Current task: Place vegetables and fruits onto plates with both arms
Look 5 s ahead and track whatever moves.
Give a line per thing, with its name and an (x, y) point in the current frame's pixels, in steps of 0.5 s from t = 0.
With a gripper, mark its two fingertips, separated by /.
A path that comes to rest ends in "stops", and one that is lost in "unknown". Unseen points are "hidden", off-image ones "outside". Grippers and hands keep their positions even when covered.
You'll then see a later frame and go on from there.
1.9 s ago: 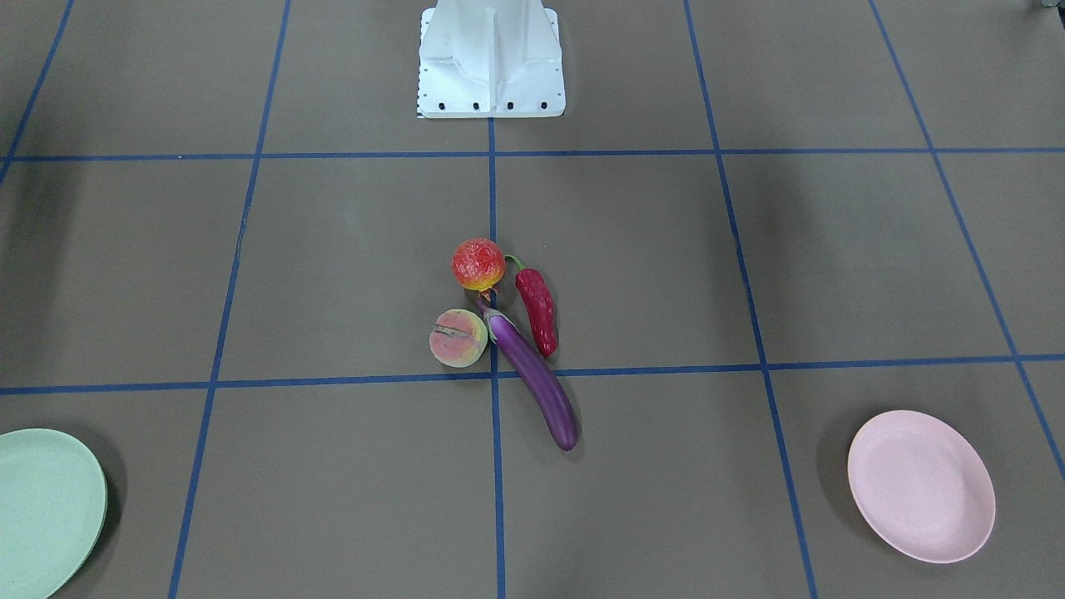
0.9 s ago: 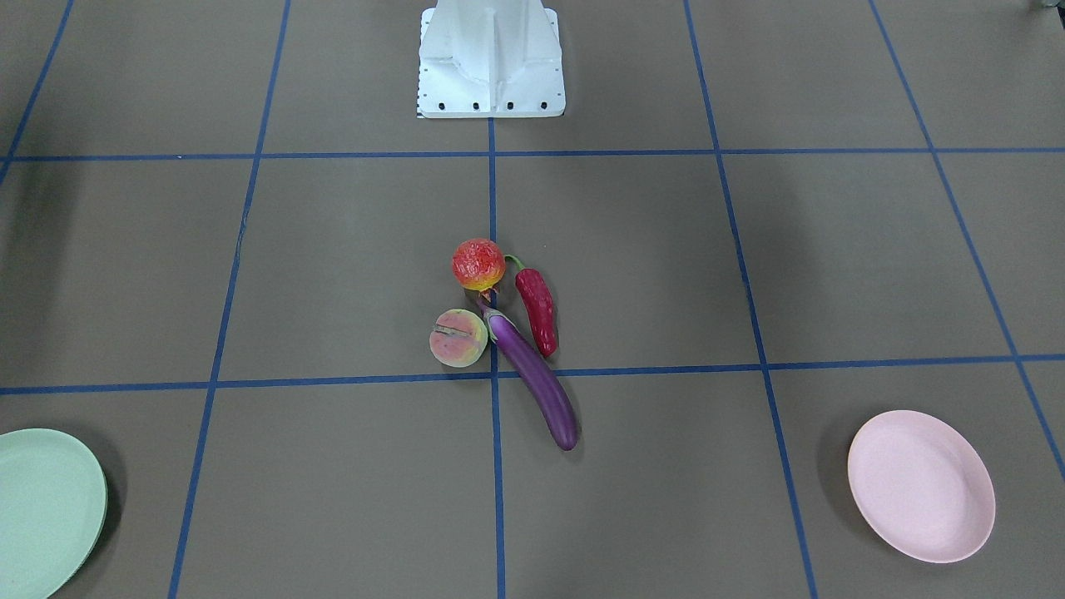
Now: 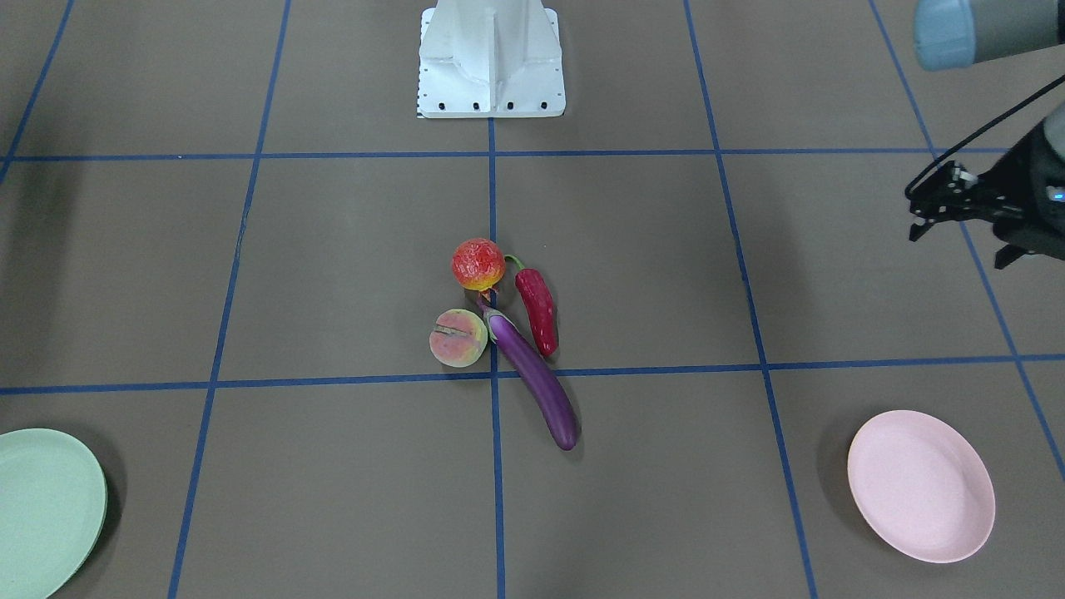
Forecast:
purple eggplant: (531, 374) (531, 374) (531, 374) (531, 374) (530, 375) (528, 378) (526, 381) (562, 407) (675, 428) (797, 449) (893, 466)
robot's left gripper: (992, 265)/(912, 240) (786, 281)/(714, 275) (638, 348)/(570, 354) (593, 385)/(529, 397) (582, 398)/(522, 412) (572, 396)/(521, 409) (555, 409)/(530, 416) (590, 435)/(563, 445) (672, 451)/(642, 464) (815, 479)/(785, 489) (947, 511)/(915, 518)
robot's right gripper: outside outside outside outside outside outside outside outside (61, 298)/outside (237, 305)/(165, 313) (372, 327)/(301, 323)

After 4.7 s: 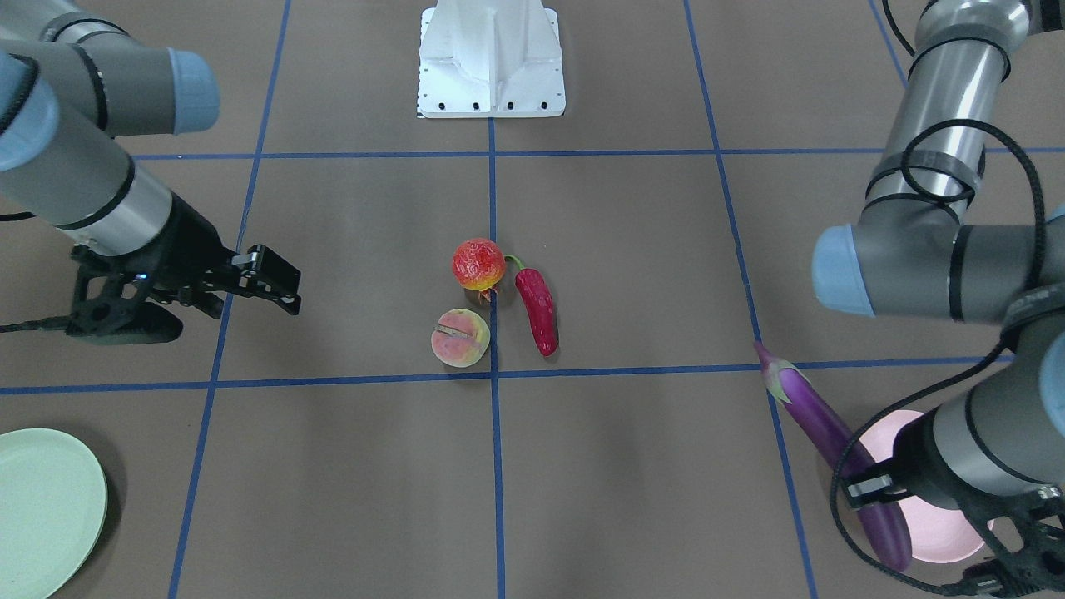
purple eggplant: (840, 456) (922, 471) (995, 485) (1006, 487) (1015, 489) (1015, 489) (1001, 483) (983, 475) (966, 467) stops
pink-green peach: (459, 338) (459, 338) (459, 338) (459, 338) (459, 338) (459, 338) (443, 348) (422, 362) (395, 379) (324, 411) (205, 453)
robot's left gripper: (868, 491)/(838, 500) (972, 519)/(941, 526) (1030, 528)/(998, 533) (1051, 531)/(1018, 536) (1055, 532)/(1022, 537) (1057, 532)/(1024, 537) (1052, 528)/(1019, 533) (1013, 515)/(981, 518) (999, 505)/(968, 508) (1019, 500)/(947, 506) (1016, 513)/(938, 518)
robot's right gripper: (289, 309)/(218, 313) (405, 337)/(335, 330) (469, 342)/(403, 333) (488, 333)/(426, 324) (487, 337)/(427, 329) (490, 337)/(431, 330) (488, 340)/(439, 334) (478, 348)/(423, 341) (439, 373)/(380, 363) (381, 404)/(318, 394) (248, 449)/(177, 446)

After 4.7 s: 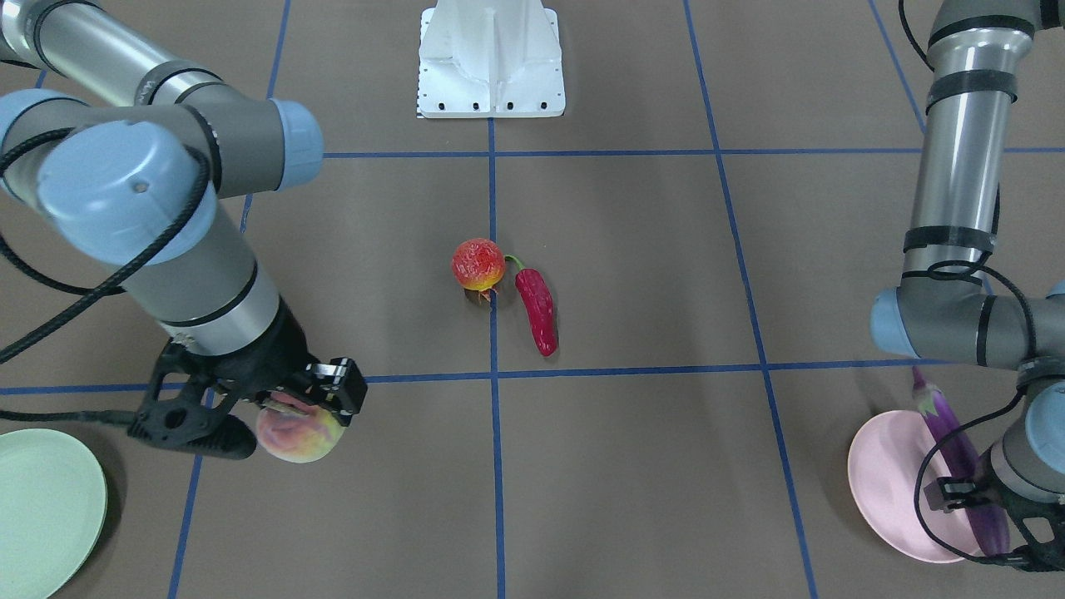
pink-green peach: (299, 423) (153, 469) (63, 498) (30, 509) (10, 513) (29, 498) (34, 494) stops
robot's left gripper: (1021, 503)/(944, 508) (1010, 516)/(932, 521) (934, 499)/(856, 506) (773, 427)/(700, 440) (667, 365)/(599, 381) (649, 355)/(582, 369) (633, 346)/(567, 360) (603, 325)/(541, 339) (567, 302)/(510, 313) (565, 299)/(510, 308) (557, 297)/(513, 305)
robot's right gripper: (340, 420)/(274, 412) (196, 464)/(121, 464) (89, 504)/(7, 512) (44, 527)/outside (60, 498)/outside (79, 481)/(9, 489) (44, 492)/outside (48, 477)/outside (92, 442)/(6, 452) (132, 420)/(51, 427) (168, 400)/(89, 406)

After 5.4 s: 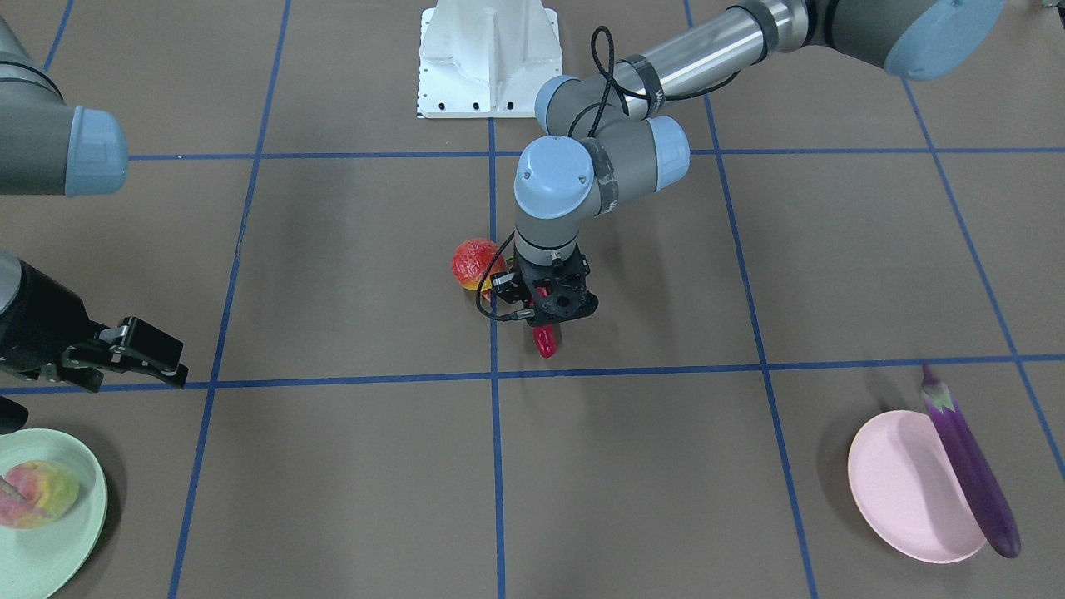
red chili pepper: (536, 308) (615, 351) (689, 384) (758, 406) (803, 423) (834, 442) (863, 466) (889, 488) (901, 501) (914, 514) (920, 515)
red-yellow pomegranate: (478, 266) (478, 266) (478, 266) (478, 266) (478, 266) (478, 266) (478, 266) (476, 269) (469, 278) (462, 288) (430, 313)
robot's left gripper: (545, 303)/(525, 308) (609, 339)/(587, 345) (689, 370)/(665, 377) (768, 394)/(742, 401) (809, 411)/(783, 418) (822, 417)/(795, 424) (837, 431)/(811, 438) (895, 476)/(867, 482) (909, 492)/(882, 498) (919, 503)/(892, 508) (942, 512)/(912, 516)
robot's right gripper: (185, 380)/(105, 386) (267, 348)/(192, 346) (384, 320)/(314, 315) (472, 296)/(407, 290) (499, 286)/(438, 279) (504, 276)/(445, 270) (504, 272)/(447, 266) (507, 263)/(451, 258) (499, 268)/(452, 263) (490, 282)/(440, 276) (468, 303)/(414, 296)

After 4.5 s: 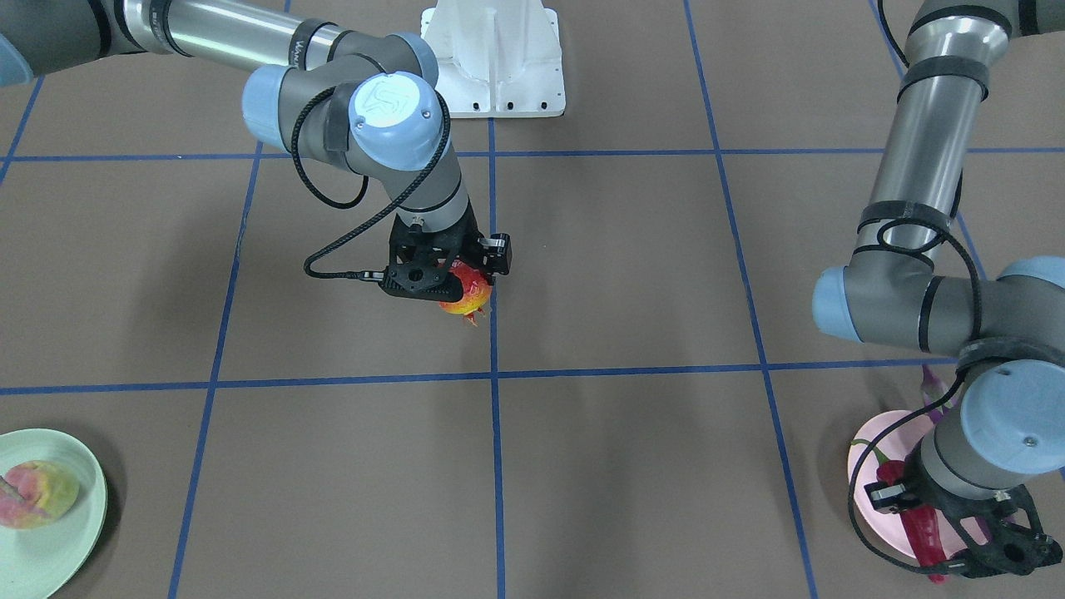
red chili pepper: (914, 514) (920, 515) (927, 516) (935, 518) (943, 519) stops
red-yellow pomegranate: (463, 288) (430, 312) (335, 357) (177, 422) (18, 487) hidden hidden hidden hidden (0, 536) (0, 536)
robot's left gripper: (919, 503)/(892, 508) (942, 512)/(912, 516) (968, 515)/(889, 521) (944, 497)/(857, 504) (896, 457)/(809, 468) (846, 422)/(762, 436) (829, 416)/(746, 430) (822, 413)/(740, 428) (821, 412)/(739, 426) (824, 373)/(742, 380) (879, 299)/(801, 298)
robot's right gripper: (491, 281)/(440, 276) (468, 303)/(415, 296) (414, 338)/(356, 332) (249, 401)/(182, 401) (40, 467)/outside outside outside outside outside outside outside

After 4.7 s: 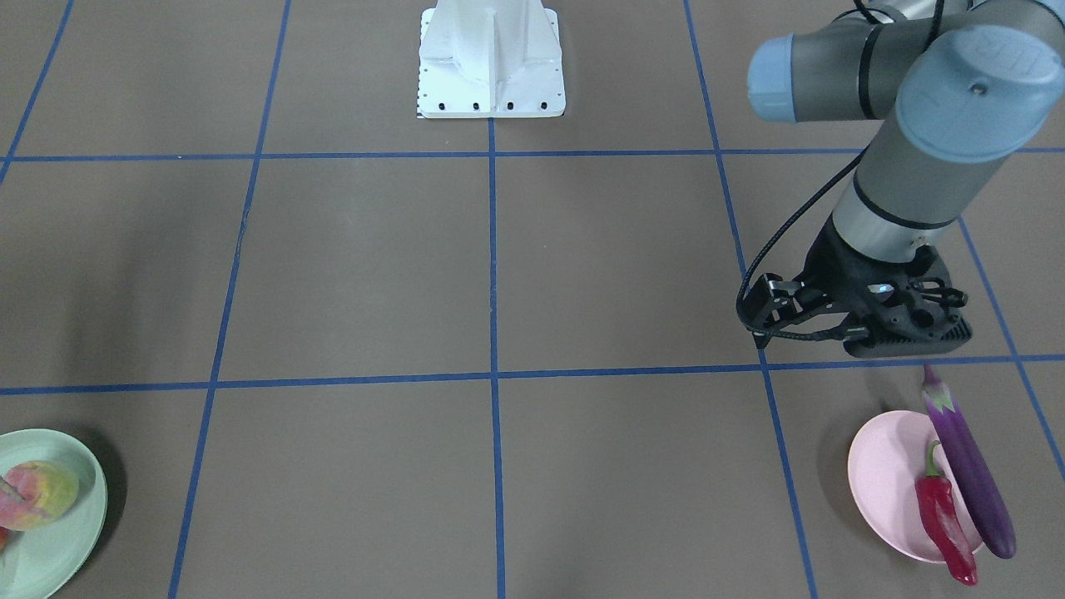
robot's left gripper: (837, 343)/(757, 347) (923, 287)/(844, 282) outside/(988, 265) outside outside outside outside outside stops

